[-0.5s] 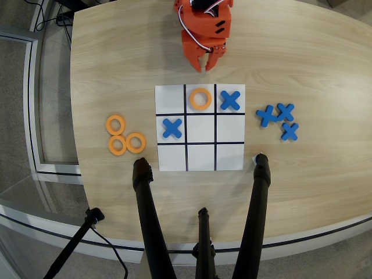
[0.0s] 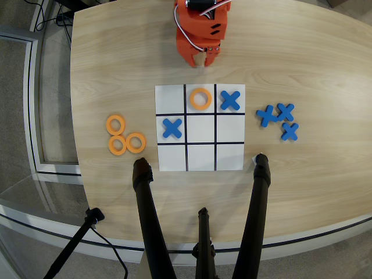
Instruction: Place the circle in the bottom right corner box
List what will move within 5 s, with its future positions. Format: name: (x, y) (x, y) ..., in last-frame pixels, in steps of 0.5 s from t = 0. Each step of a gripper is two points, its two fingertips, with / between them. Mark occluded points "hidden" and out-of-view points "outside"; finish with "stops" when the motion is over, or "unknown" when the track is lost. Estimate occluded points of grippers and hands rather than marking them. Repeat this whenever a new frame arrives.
orange ring: (136, 142) hidden hidden hidden hidden hidden hidden hidden (132, 96) (128, 85) hidden
gripper: (202, 65)/(195, 65) (169, 122)/(158, 117) (151, 153)/(141, 148) (142, 153)/(133, 148) (143, 148)/(134, 142) (147, 145)/(139, 140) (142, 133)/(134, 126) (142, 113)/(136, 105) (138, 91)/(133, 82) (134, 85)/(133, 83) (147, 100)/(146, 98)

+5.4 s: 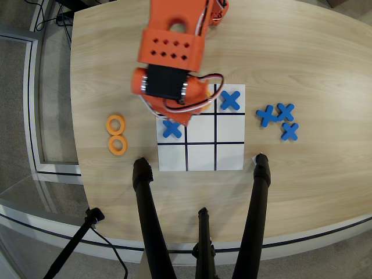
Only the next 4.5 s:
gripper: (182, 108)/(180, 107) (183, 104)/(181, 104) (182, 100)/(181, 99) (185, 100)/(183, 99) (185, 100)/(183, 99) (185, 102)/(182, 101) (171, 112)/(164, 110) (188, 67)/(180, 66) (170, 56)/(170, 56) (146, 17)/(146, 17)

